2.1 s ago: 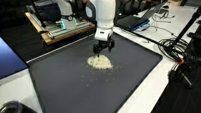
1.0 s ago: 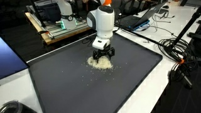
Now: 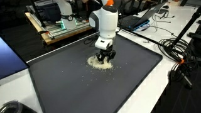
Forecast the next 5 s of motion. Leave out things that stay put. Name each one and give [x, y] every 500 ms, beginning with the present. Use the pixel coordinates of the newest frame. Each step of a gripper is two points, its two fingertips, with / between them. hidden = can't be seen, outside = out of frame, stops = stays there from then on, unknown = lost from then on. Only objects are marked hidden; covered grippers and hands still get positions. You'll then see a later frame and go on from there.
gripper: [103, 64]/[107, 63] [105, 64]/[105, 64] [105, 64]/[105, 64] [104, 64]/[105, 64] [101, 64]/[106, 63] [98, 63]/[108, 61] [96, 58]/[108, 57] [99, 52]/[111, 51] [103, 50]/[113, 49] [105, 51]/[113, 51] [105, 52]/[112, 52]

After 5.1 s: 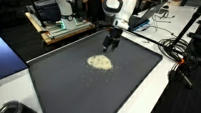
gripper: [105, 52]/[112, 52] [103, 48]/[110, 48] [98, 45]/[107, 44] [95, 43]/[104, 40] [94, 43]/[104, 39] [94, 43]/[105, 38] [86, 45]/[97, 39] [79, 47]/[91, 40] [84, 51]/[95, 43] [86, 58]/[96, 49] [94, 62]/[101, 51]

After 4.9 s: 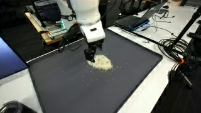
gripper: [93, 62]/[100, 51] [104, 59]/[105, 49] [113, 56]/[109, 46] [118, 53]/[113, 45] [115, 53]/[113, 45] [113, 49]/[113, 42] [114, 42]/[114, 38] [113, 39]/[115, 36] [105, 40]/[109, 37] [99, 42]/[105, 37] [95, 43]/[102, 37]

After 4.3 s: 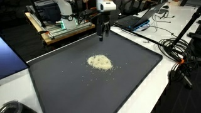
gripper: [102, 41]/[107, 37] [97, 43]/[104, 37] [93, 45]/[101, 39] [94, 51]/[102, 45] [95, 54]/[105, 50] [95, 56]/[106, 54] [94, 60]/[105, 58] [95, 62]/[105, 60] [97, 63]/[105, 62] [100, 63]/[102, 63] [101, 63]/[101, 63]

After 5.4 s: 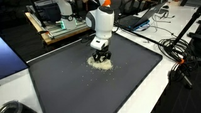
gripper: [101, 63]/[101, 63] [100, 63]/[101, 63] [100, 63]/[100, 63] [100, 63]/[100, 63] [100, 63]/[100, 63] [99, 63]/[103, 63] [96, 62]/[106, 61] [96, 59]/[107, 56] [97, 54]/[108, 52] [105, 52]/[111, 47] [110, 52]/[111, 47]

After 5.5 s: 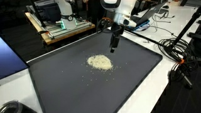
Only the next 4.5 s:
gripper: [112, 52]/[111, 48] [110, 52]/[110, 48] [106, 48]/[110, 46] [103, 44]/[108, 42] [98, 43]/[104, 40] [95, 44]/[103, 39] [92, 44]/[101, 38] [86, 45]/[96, 39] [82, 49]/[94, 42] [83, 57]/[94, 49]

